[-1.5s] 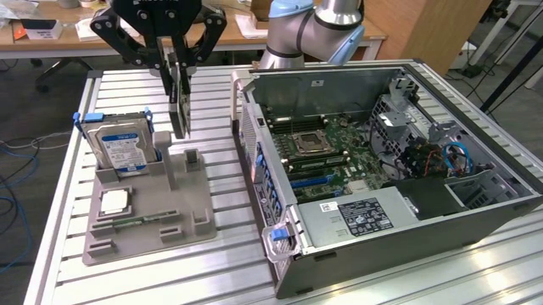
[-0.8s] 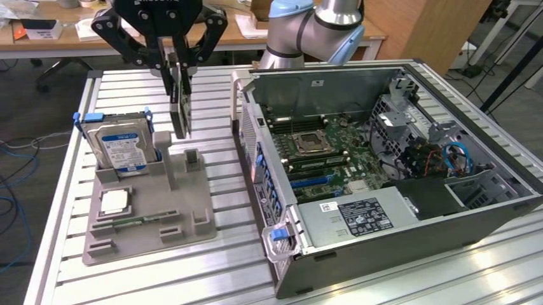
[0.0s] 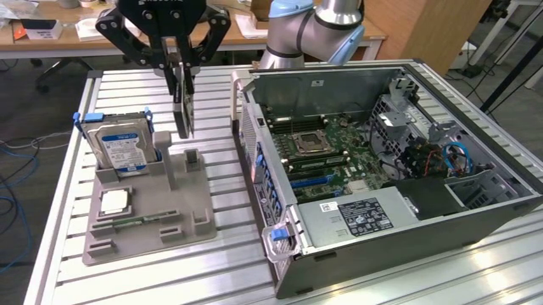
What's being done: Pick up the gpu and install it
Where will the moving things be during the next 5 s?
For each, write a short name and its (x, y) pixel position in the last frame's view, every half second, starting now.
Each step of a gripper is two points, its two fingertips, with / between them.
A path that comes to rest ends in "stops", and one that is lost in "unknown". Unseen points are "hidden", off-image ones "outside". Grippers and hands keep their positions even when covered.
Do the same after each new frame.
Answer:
graphics card: (182, 100) (185, 100) (187, 99) (189, 99) (191, 99) (194, 98) (196, 98) (198, 98) (200, 98) stops
gripper: (189, 93)/(176, 93) (191, 92)/(178, 93) (193, 92)/(180, 93) (195, 92)/(182, 93) (197, 92)/(184, 93) (199, 92)/(186, 93) (202, 92)/(189, 92) (203, 92)/(191, 92) (205, 91)/(193, 92) (207, 91)/(195, 92) (210, 91)/(197, 92)

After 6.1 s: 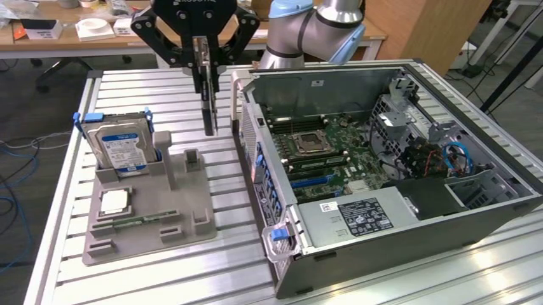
graphics card: (208, 97) (209, 97) (209, 97) (211, 96) (213, 96) (216, 96) (221, 96) (223, 95) (226, 95) (232, 94) (237, 94)
gripper: (214, 91)/(201, 92) (214, 91)/(202, 92) (214, 91)/(202, 92) (215, 91)/(202, 92) (217, 91)/(204, 92) (221, 91)/(209, 91) (226, 90)/(213, 91) (226, 90)/(214, 91) (232, 90)/(220, 91) (239, 92)/(227, 92) (242, 92)/(230, 92)

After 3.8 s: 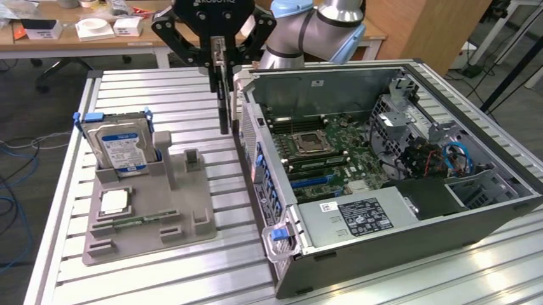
graphics card: (224, 95) (229, 95) (235, 94) (240, 94) (247, 94) (252, 93) (255, 93) (258, 93) (262, 93) (266, 92) (271, 92)
gripper: (228, 90)/(216, 91) (237, 91)/(225, 91) (241, 92)/(229, 93) (245, 90)/(233, 90) (254, 89)/(242, 89) (256, 89)/(244, 89) (257, 89)/(245, 89) (263, 88)/(252, 88) (267, 88)/(255, 88) (270, 88)/(259, 88) (275, 87)/(263, 87)

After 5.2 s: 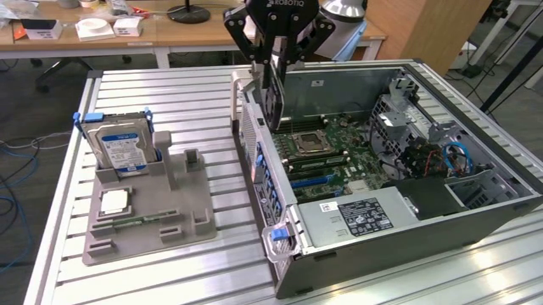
graphics card: (272, 92) (274, 92) (276, 92) (276, 92) (277, 92) (280, 92) (282, 91) (284, 91) stops
gripper: (276, 87)/(265, 87) (279, 87)/(268, 87) (279, 87)/(268, 87) (279, 87)/(268, 87) (280, 87)/(269, 87) (284, 87)/(272, 87) (286, 87)/(275, 87) (287, 87)/(276, 87) stops

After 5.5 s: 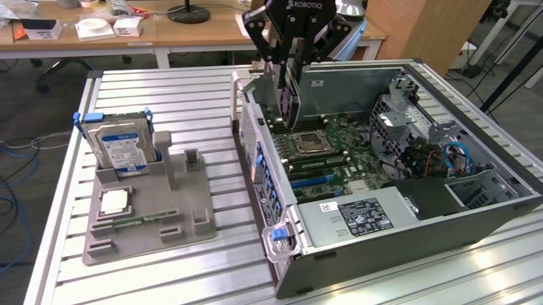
graphics card: (288, 91) (289, 91) (291, 91) (294, 91) (297, 91) (300, 91) (303, 91) (305, 91) (307, 91) stops
gripper: (291, 87)/(280, 87) (291, 87)/(280, 87) (293, 87)/(282, 87) (295, 87)/(285, 87) (299, 87)/(288, 87) (302, 87)/(291, 87) (304, 87)/(294, 87) (307, 87)/(296, 87) (308, 87)/(298, 87) stops

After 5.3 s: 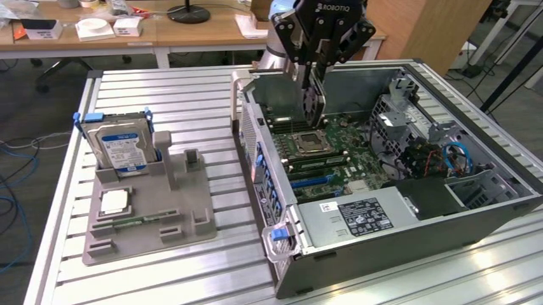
graphics card: (312, 91) (314, 91) (316, 91) (317, 92) (318, 92) (319, 92) (320, 92) (322, 92) stops
gripper: (313, 87)/(303, 87) (315, 87)/(304, 87) (316, 87)/(306, 87) (317, 87)/(307, 87) (318, 88)/(308, 88) (320, 88)/(309, 88) (321, 88)/(311, 88) (322, 88)/(312, 88) stops

